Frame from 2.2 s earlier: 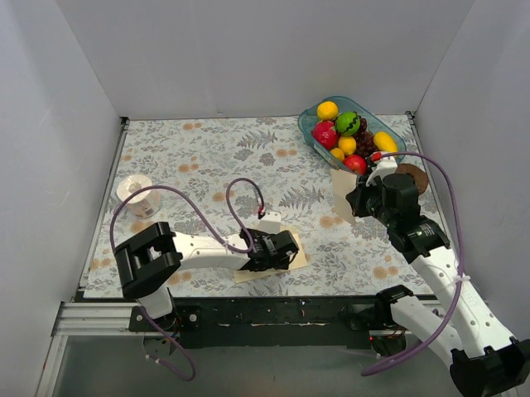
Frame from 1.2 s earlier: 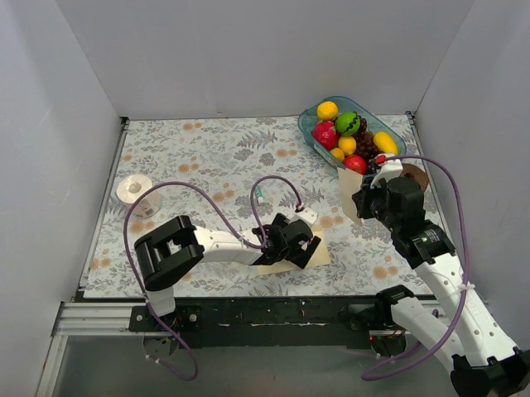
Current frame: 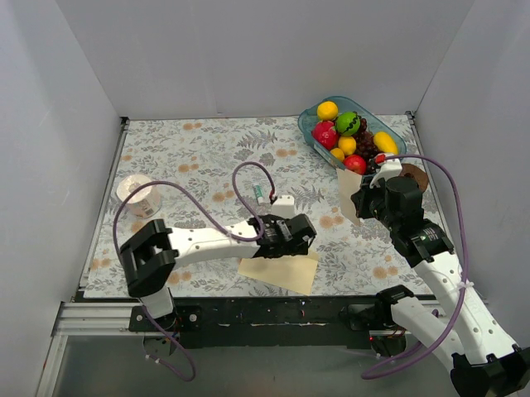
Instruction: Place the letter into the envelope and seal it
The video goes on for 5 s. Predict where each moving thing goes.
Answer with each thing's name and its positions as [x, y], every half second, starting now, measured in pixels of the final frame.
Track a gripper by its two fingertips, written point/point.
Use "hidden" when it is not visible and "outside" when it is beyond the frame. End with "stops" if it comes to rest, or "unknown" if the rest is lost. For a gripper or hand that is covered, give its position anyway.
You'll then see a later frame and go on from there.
tan envelope: [280, 265] [280, 265] [292, 261] [304, 256] [303, 251] [293, 245] [289, 244] stops
folded beige letter: [349, 196] [349, 198] [349, 200] [349, 201] [349, 202] [349, 202] [343, 203] [321, 220] [316, 241] [311, 260] [312, 259]
robot's left gripper: [268, 242]/[299, 243] [254, 269]/[285, 267] [257, 267]/[287, 275] [282, 250]/[307, 267] [289, 246]/[306, 271] [276, 230]/[286, 258] [261, 215]/[277, 241] [249, 207]/[277, 217] [261, 224]/[285, 230] [258, 241]/[281, 245] [262, 244]/[282, 247]
robot's right gripper: [353, 195]/[353, 195] [351, 198]/[351, 198] [351, 199]/[351, 199] [352, 200]/[352, 200] [352, 200]/[352, 200] [352, 200]/[352, 200] [352, 200]/[352, 200] [326, 218]/[326, 218] [316, 241]/[316, 241] [320, 257]/[320, 257] [322, 259]/[322, 259]

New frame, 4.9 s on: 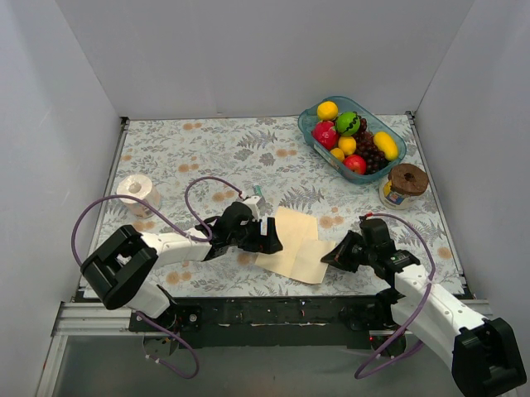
tan envelope: [288, 242] [291, 234] [291, 234] [291, 234] [292, 234] stops
folded beige letter: [312, 261] [308, 244] [316, 236] [325, 231] [323, 234] [322, 235] [321, 236] [318, 240] [315, 244] [312, 245] [307, 242]
robot's right gripper: [322, 259]/[322, 259] [315, 240]/[315, 240] [321, 232]/[321, 232] [333, 229]/[333, 229] [332, 232]/[332, 232] [331, 233]/[331, 233] [329, 233]/[329, 233] [325, 237]/[325, 237] [321, 241]/[321, 241] [317, 242]/[317, 242] [314, 239]/[314, 239]

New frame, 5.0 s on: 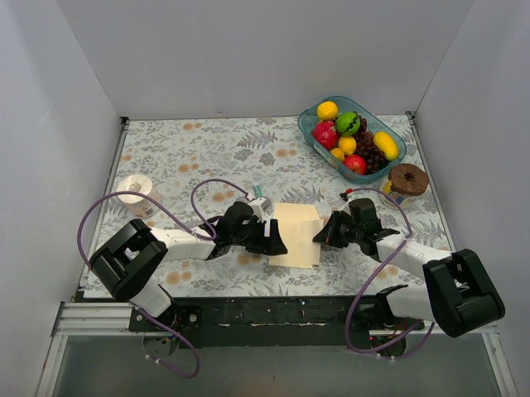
tan envelope: [295, 235] [294, 234] [292, 232] [291, 231] [291, 231] [291, 231] [290, 230] [288, 230] stops
robot's left gripper: [270, 248]/[287, 251] [270, 250]/[286, 252] [270, 250]/[286, 253] [270, 250]/[286, 253] [270, 250]/[286, 253] [269, 250]/[286, 253] [270, 249]/[286, 252] [269, 249]/[286, 252] [262, 238]/[282, 241] [251, 233]/[272, 232] [254, 226]/[274, 225]
robot's right gripper: [314, 238]/[314, 238] [307, 238]/[307, 238] [303, 232]/[307, 232] [308, 223]/[314, 224] [309, 228]/[315, 229] [311, 231]/[313, 231] [308, 230]/[309, 230] [305, 227]/[306, 227] stops

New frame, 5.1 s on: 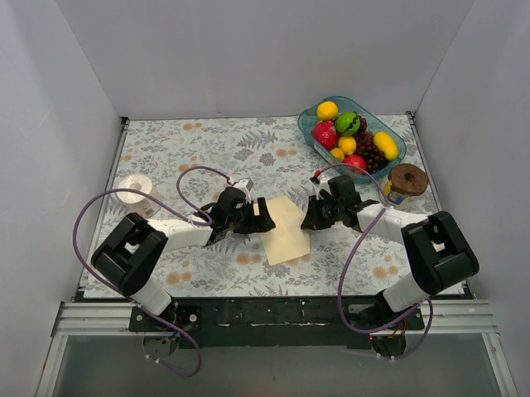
robot's left gripper: [254, 226]/[274, 224] [257, 224]/[276, 223] [257, 224]/[276, 223] [258, 224]/[276, 223] [260, 221]/[278, 221] [262, 220]/[280, 220] [264, 219]/[282, 219] [265, 219]/[282, 219] [264, 219]/[282, 219] [262, 224]/[279, 223] [267, 232]/[282, 231]
robot's right gripper: [301, 226]/[302, 226] [299, 225]/[300, 225] [300, 220]/[305, 219] [302, 224]/[308, 223] [302, 223]/[305, 223] [299, 222]/[302, 221] [295, 220]/[298, 220] [293, 219]/[296, 219] [295, 216]/[300, 215] [299, 223]/[304, 222] [298, 233]/[301, 232]

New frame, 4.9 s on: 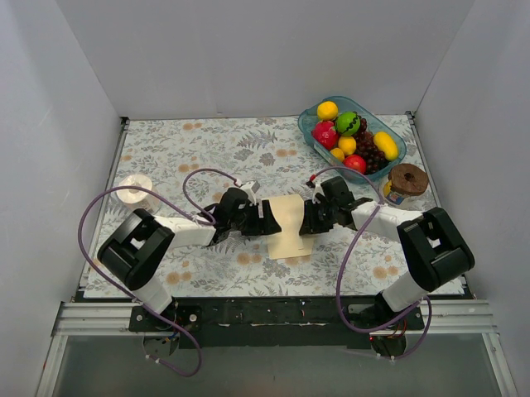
tan envelope: [290, 226] [291, 227] [291, 227] [290, 227] [289, 227] [289, 229] [290, 235] [290, 240] stops
robot's left gripper: [265, 230]/[281, 229] [268, 233]/[283, 232] [266, 234]/[282, 234] [256, 228]/[278, 227] [242, 213]/[265, 209] [235, 211]/[259, 206] [235, 211]/[258, 206] [233, 211]/[257, 206] [231, 201]/[255, 194] [235, 194]/[251, 190] [241, 195]/[247, 194]
robot's right gripper: [299, 232]/[303, 232] [298, 233]/[301, 233] [297, 219]/[303, 218] [312, 222]/[323, 222] [307, 227]/[316, 228] [309, 230]/[309, 230] [310, 238]/[310, 238] [310, 240]/[314, 240] [314, 235]/[320, 235] stops

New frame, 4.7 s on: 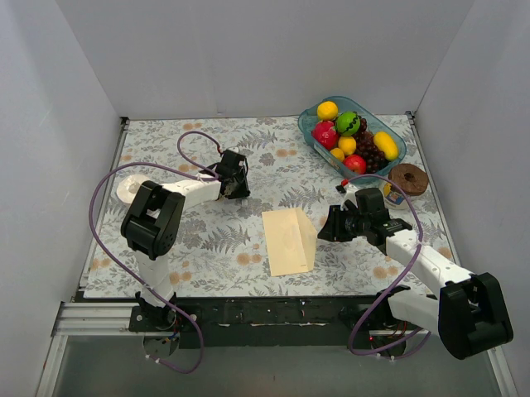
robot's left gripper: [241, 194]/[246, 193] [237, 205]/[243, 204] [247, 235]/[253, 234] [244, 245]/[252, 243] [232, 235]/[258, 229] [202, 190]/[229, 176] [178, 172]/[207, 156] [172, 174]/[201, 157] [169, 176]/[199, 160] [169, 179]/[198, 163] [169, 180]/[198, 164]
robot's right gripper: [318, 235]/[324, 234] [318, 235]/[324, 234] [319, 234]/[324, 234] [320, 233]/[325, 233] [320, 221]/[327, 220] [282, 208]/[291, 206] [243, 230]/[257, 227] [241, 241]/[253, 239] [239, 248]/[251, 246] [241, 248]/[250, 246] [247, 247]/[247, 247]

